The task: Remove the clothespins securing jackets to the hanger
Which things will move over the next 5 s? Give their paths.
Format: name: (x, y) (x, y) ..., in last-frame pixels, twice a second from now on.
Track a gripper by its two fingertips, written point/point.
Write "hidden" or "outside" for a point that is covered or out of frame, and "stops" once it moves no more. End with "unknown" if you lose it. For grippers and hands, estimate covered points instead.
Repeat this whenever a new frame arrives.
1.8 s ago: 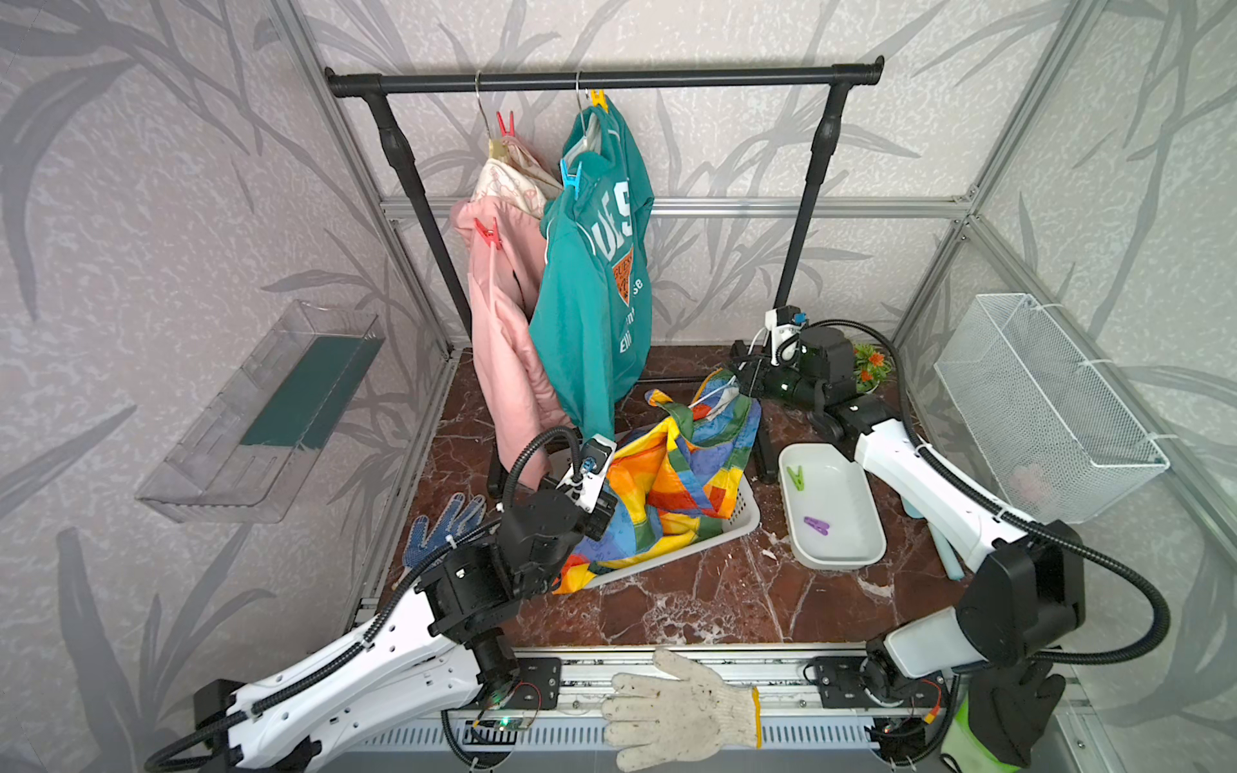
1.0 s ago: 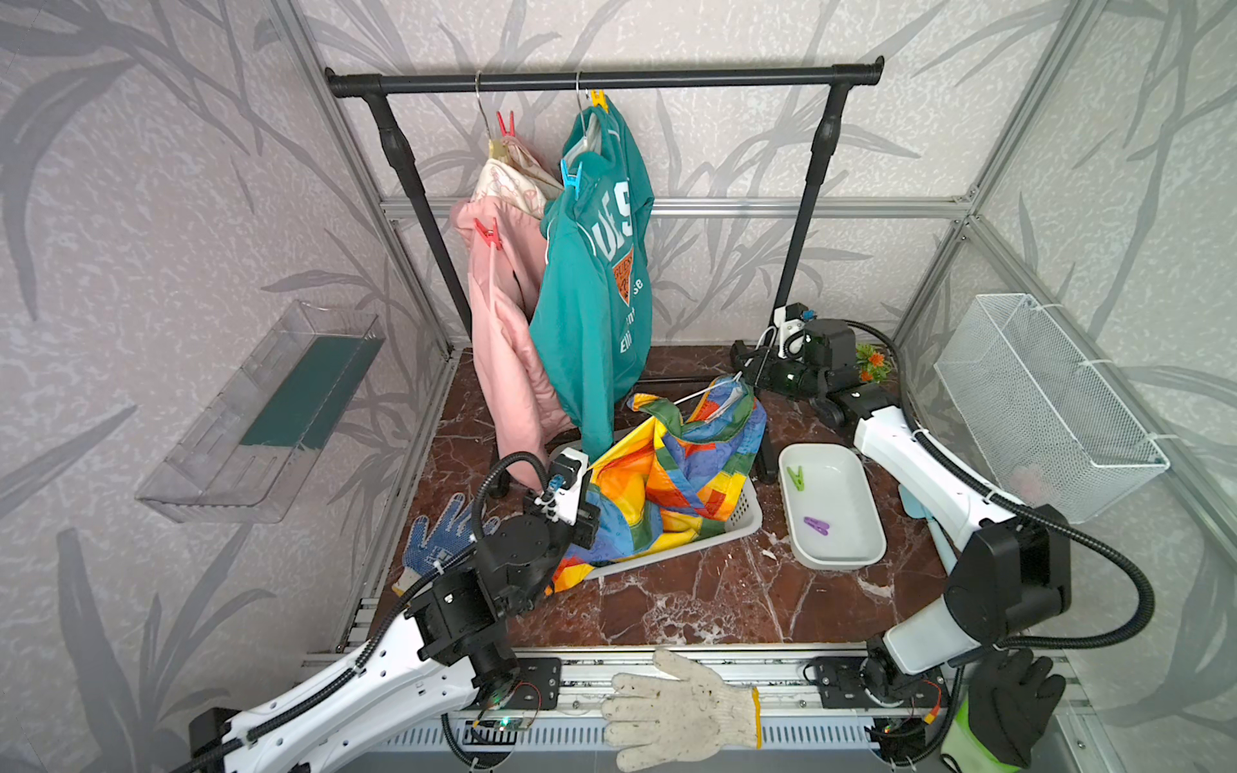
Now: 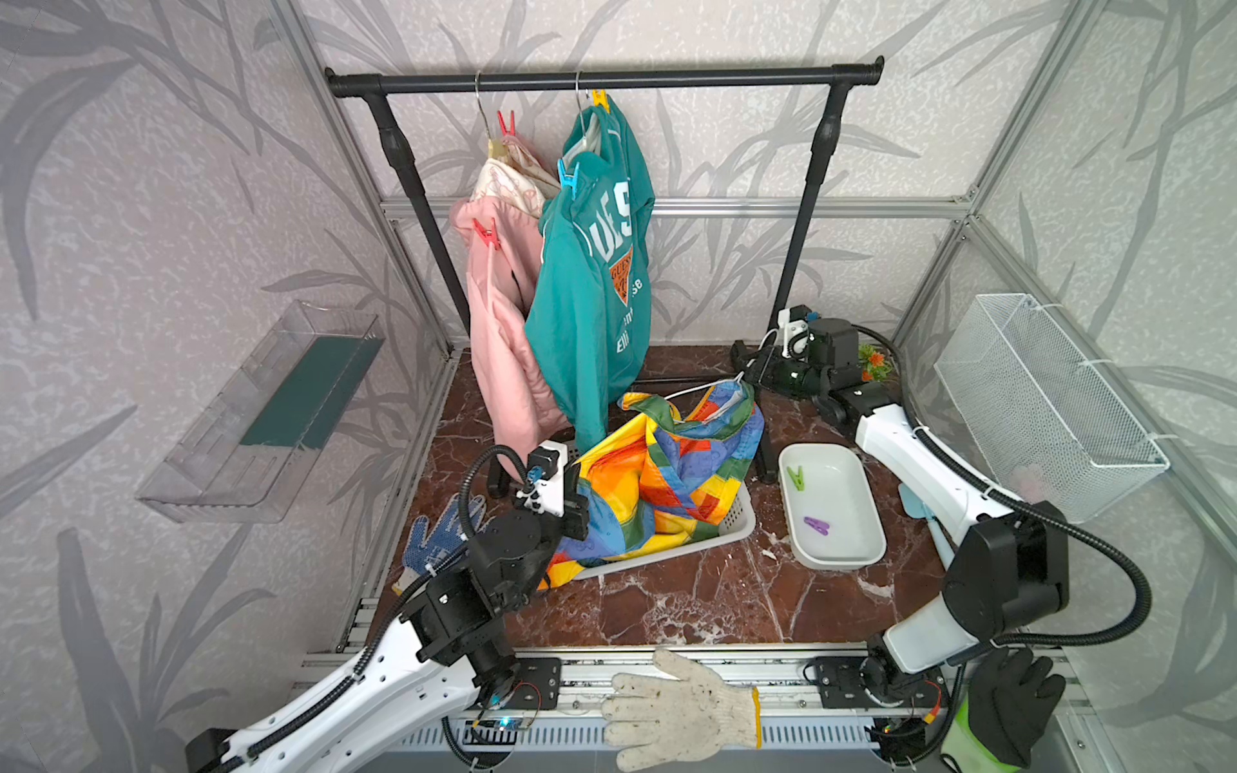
multicolored jacket: (663, 483) (677, 475) (687, 470) stops
white wire hanger: (715, 386) (727, 386) (735, 386) (735, 385) (736, 383) (741, 378) (744, 375) (743, 375) (741, 372) (723, 360) (717, 353)
white laundry basket: (653, 508) (663, 495) (669, 487) (669, 487) (669, 485) stops
left gripper: (576, 495)/(582, 502) (618, 479)/(624, 487) (650, 468)/(656, 476) (655, 465)/(661, 473) (650, 465)/(656, 472) (651, 466)/(657, 474) (659, 462)/(665, 470) (646, 467)/(652, 474) (631, 472)/(638, 480) (645, 472)/(652, 483) (654, 498)/(662, 508)
right gripper: (746, 363)/(750, 369) (753, 362)/(757, 368) (758, 360)/(761, 366) (758, 358)/(761, 363) (760, 356)/(763, 362) (764, 352)/(768, 358) (767, 350)/(771, 356) (770, 347)/(774, 353) (771, 345)/(775, 351) (748, 330)/(752, 336) (739, 319)/(743, 325)

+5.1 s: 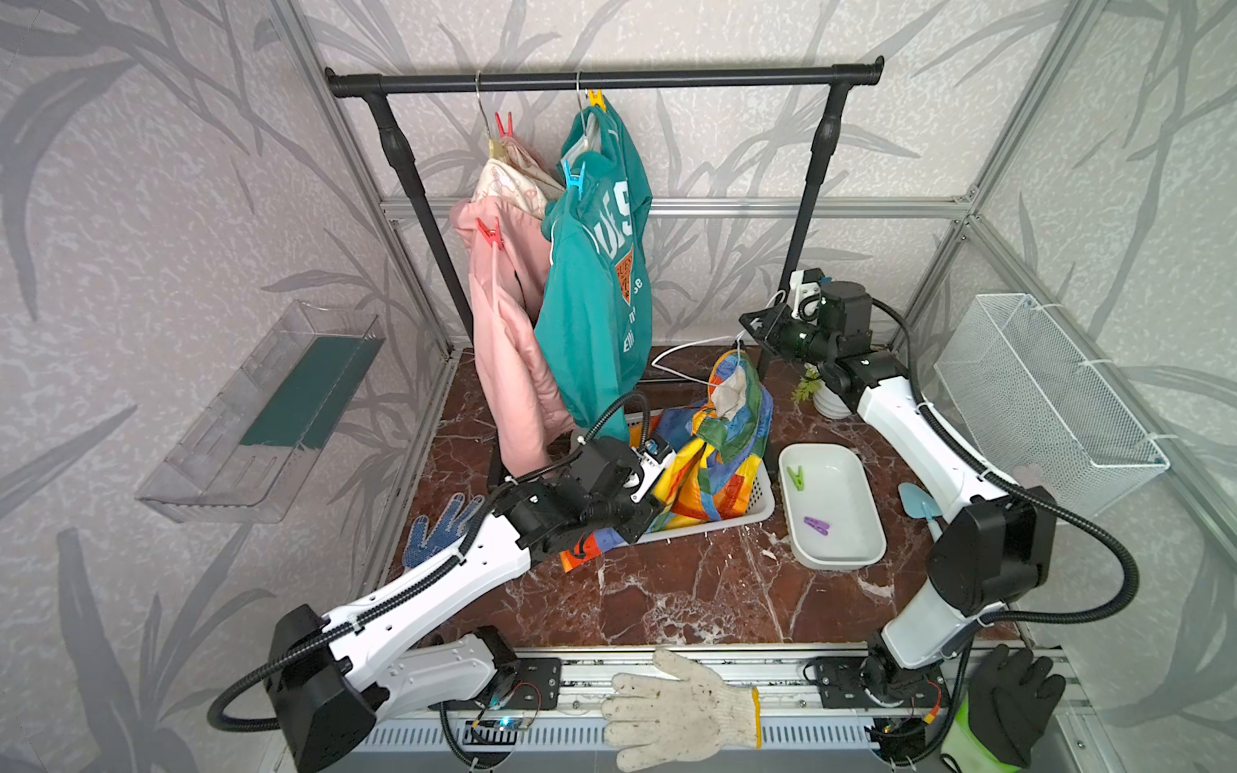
white wire hanger: (717, 352) (724, 341) (763, 327) (762, 334) (750, 348) (739, 361) (725, 367) (712, 370) (708, 363) (711, 355) (711, 353)
left gripper: (655, 504)/(663, 514) (653, 508)/(663, 516) (675, 456)/(686, 465) (670, 445)/(684, 456) (660, 448)/(675, 461) (650, 452)/(665, 467) (649, 450)/(666, 465) (654, 445)/(671, 458) (665, 426)/(683, 438) (670, 417)/(687, 426) (668, 414)/(679, 422)
right gripper: (738, 317)/(742, 323) (744, 304)/(748, 310) (787, 294)/(791, 302) (785, 297)/(789, 304) (769, 301)/(773, 309) (753, 306)/(757, 314) (737, 306)/(741, 314) (723, 305)/(727, 313) (717, 305)/(721, 313) stops

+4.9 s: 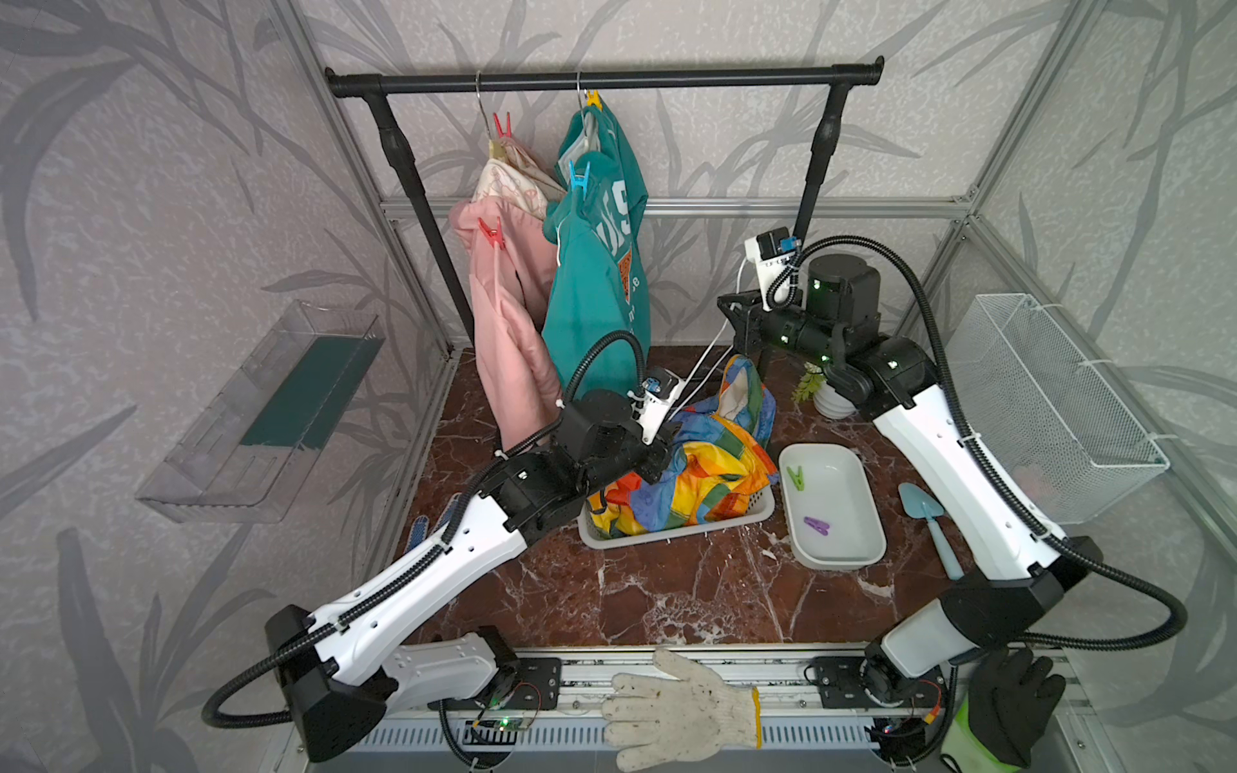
white wire hanger: (711, 354) (710, 350) (705, 336) (698, 269) (721, 209) (747, 163) (758, 157) (755, 180) (744, 197) stops
left gripper: (669, 415)/(680, 423) (667, 410)/(673, 415) (659, 400)/(665, 404) (655, 361)/(661, 363) (688, 315)/(694, 317) (720, 271)/(726, 273) (733, 255)/(741, 257) (737, 300)/(754, 306) (703, 379)/(725, 390) (678, 460)/(696, 470) (653, 477)/(669, 485)
right gripper: (717, 298)/(721, 305) (715, 294)/(719, 302) (703, 298)/(714, 317) (760, 305)/(767, 342) (792, 369)/(794, 398) (784, 382)/(792, 409) (781, 386)/(791, 414) (778, 383)/(786, 408) (754, 385)/(761, 400) (727, 385)/(731, 392) (675, 408)/(678, 415)

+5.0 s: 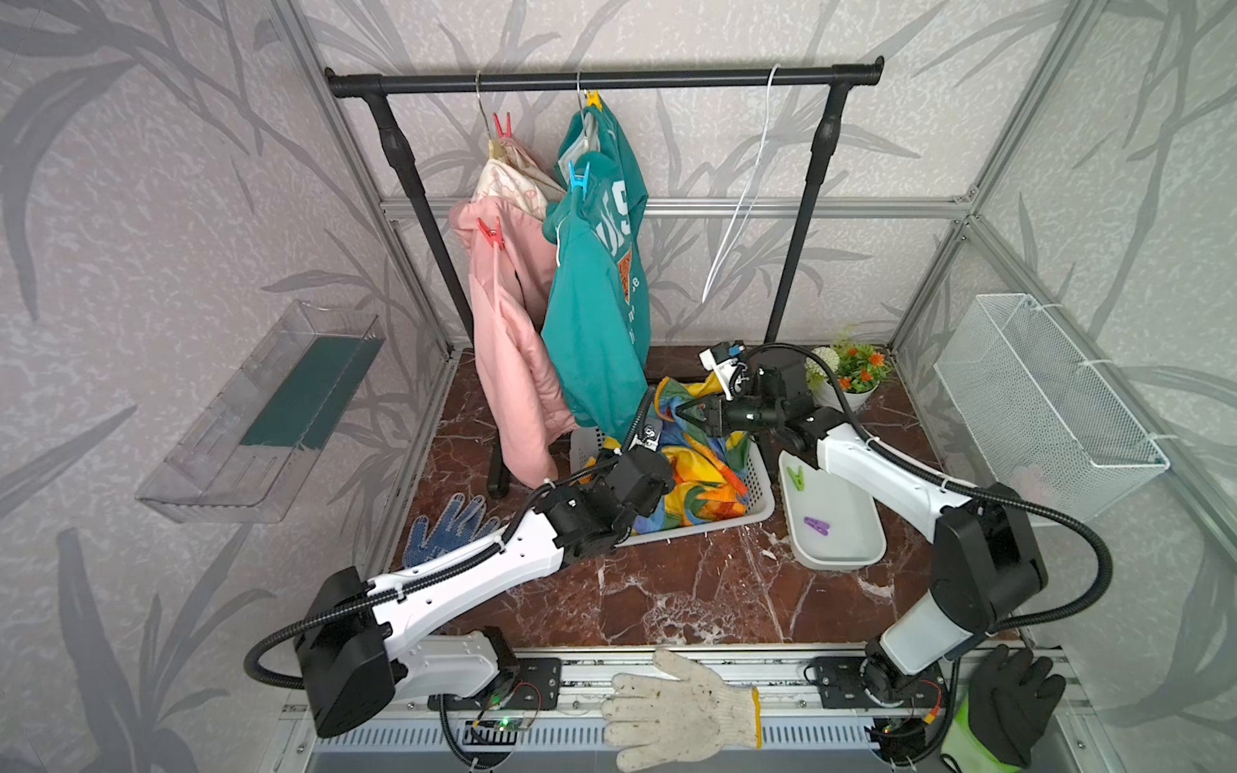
multicolored jacket: (682, 466) (676, 472) (673, 475) (673, 475) (676, 474) (677, 473) (672, 480) stops
left gripper: (653, 477)/(669, 485) (653, 481)/(668, 489) (653, 482)/(667, 490) (654, 480)/(667, 488) (647, 484)/(660, 492) (633, 482)/(650, 488) (618, 469)/(637, 465) (610, 431)/(624, 413) (604, 387)/(611, 354) (606, 335)/(616, 306) (610, 281)/(624, 260)
right gripper: (675, 408)/(678, 415) (675, 460)/(681, 467) (672, 493)/(680, 500) (671, 491)/(678, 499) (692, 462)/(698, 470) (713, 422)/(717, 430) (686, 431)/(692, 440) (673, 447)/(680, 459) (666, 463)/(676, 478) (671, 462)/(682, 480) (679, 457)/(692, 479)

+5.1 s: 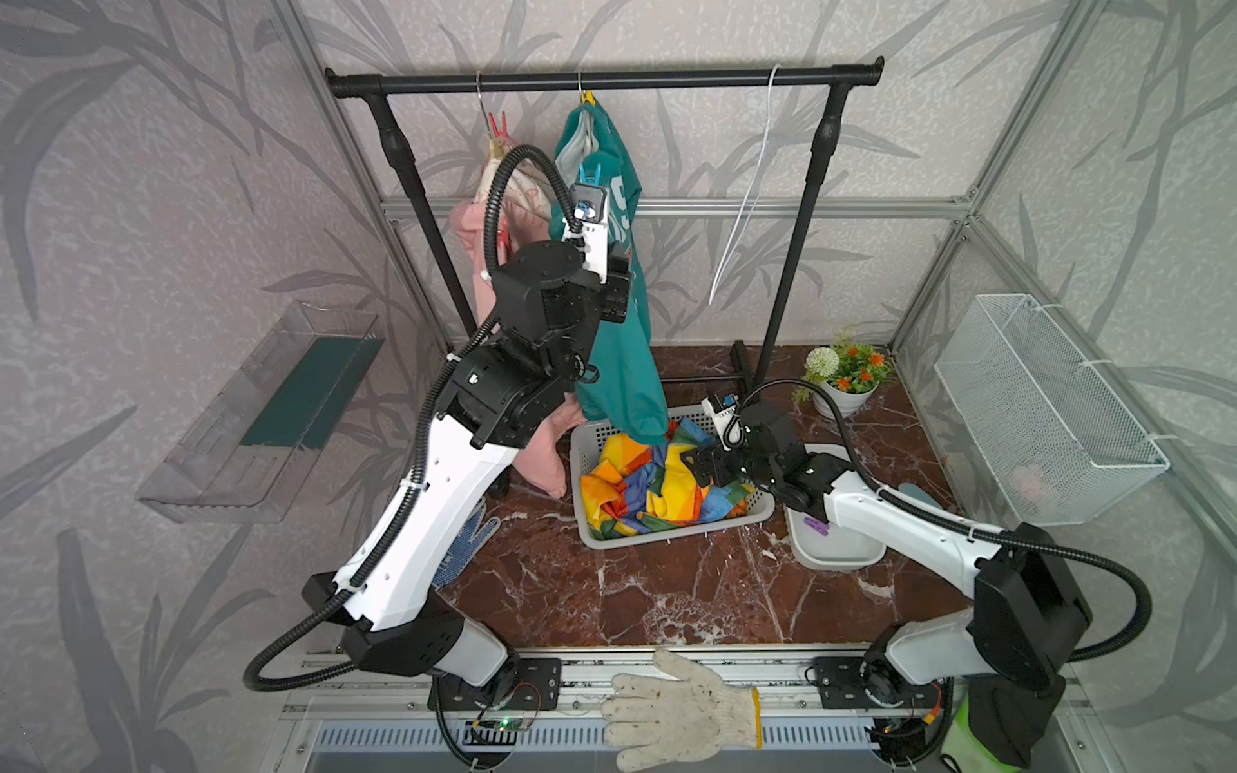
teal jacket on hanger: (603, 278) (601, 278) (604, 277) (610, 275) (612, 271) (616, 263) (617, 250) (610, 271) (604, 273) (611, 266) (612, 292)
yellow clothespin: (590, 97) (593, 97) (601, 95) (614, 95) (620, 92) (625, 77) (622, 49) (620, 87) (616, 94) (625, 73) (633, 104)
blue clothespin: (590, 178) (580, 178) hidden hidden hidden (578, 155) (581, 136) (580, 164) (577, 164) (581, 147) (583, 177)
left gripper: (611, 271)/(626, 251) (591, 251)/(609, 238) (589, 244)/(602, 237) (593, 242)/(601, 238) (593, 235)/(601, 232) (596, 228)/(604, 224) (591, 209)/(599, 205) (586, 236)/(594, 232) (583, 236)/(590, 232) (585, 221)/(593, 218) (583, 246)/(590, 242)

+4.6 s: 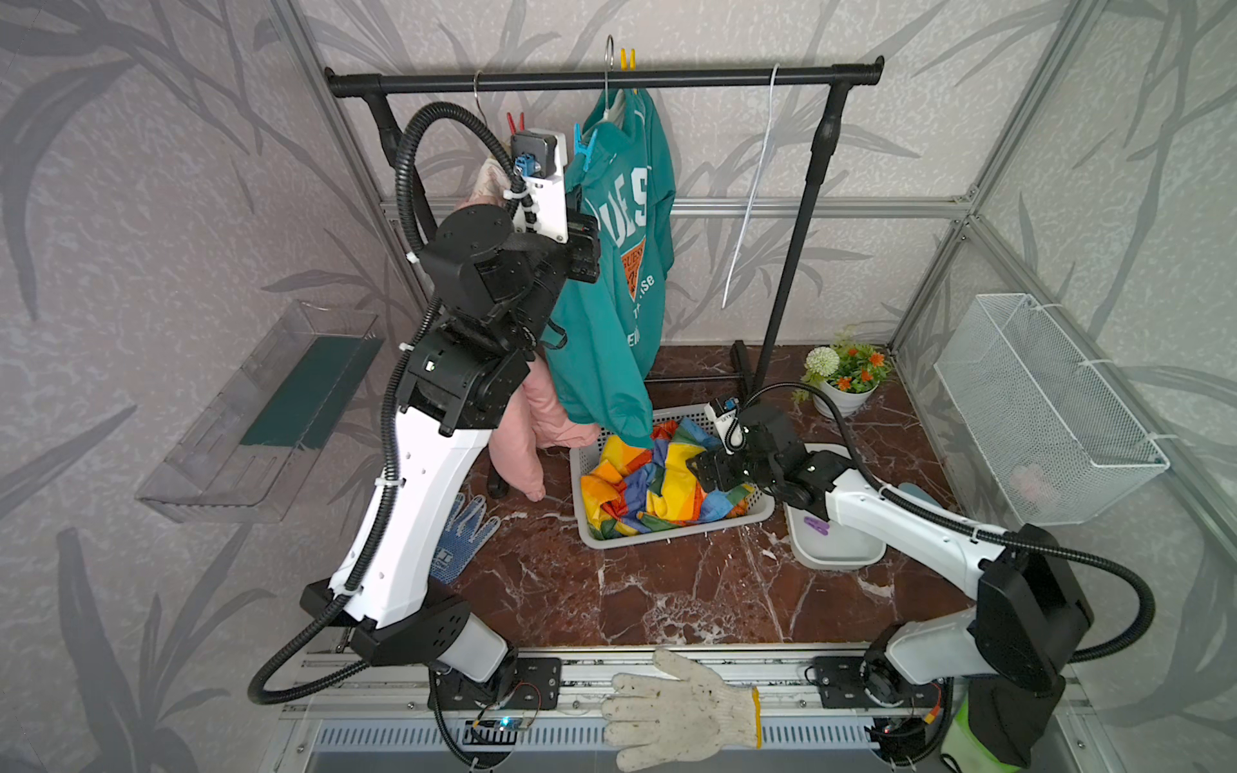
teal jacket on hanger: (613, 265) (612, 298) (611, 332) (611, 365) (617, 384) (623, 402) (628, 409) stops
yellow clothespin: (628, 68) (634, 113) (640, 158) (646, 203) (661, 229) (677, 256) (689, 268) (695, 270) (692, 267) (682, 262) (683, 274)
blue clothespin: (582, 143) (583, 186) (584, 228) (586, 271) (593, 301) (600, 332) (604, 341) (607, 344) (603, 343) (592, 345) (593, 356)
left gripper: (586, 218)/(593, 215) (582, 253)/(590, 249) (578, 287)/(586, 283) (574, 321)/(582, 317) (579, 348)/(586, 344) (585, 375)/(591, 371) (587, 384)/(593, 380) (591, 385)/(597, 381) (588, 384)/(594, 380) (578, 387)/(584, 383) (579, 399)/(584, 396)
right gripper: (686, 460)/(698, 483) (687, 455)/(699, 479) (687, 450)/(700, 474) (688, 444)/(702, 470) (714, 424)/(725, 449) (741, 404)/(749, 429) (721, 398)/(734, 422) (702, 383)/(714, 405) (699, 383)/(712, 404) (700, 393)/(717, 412) (705, 416)/(725, 437)

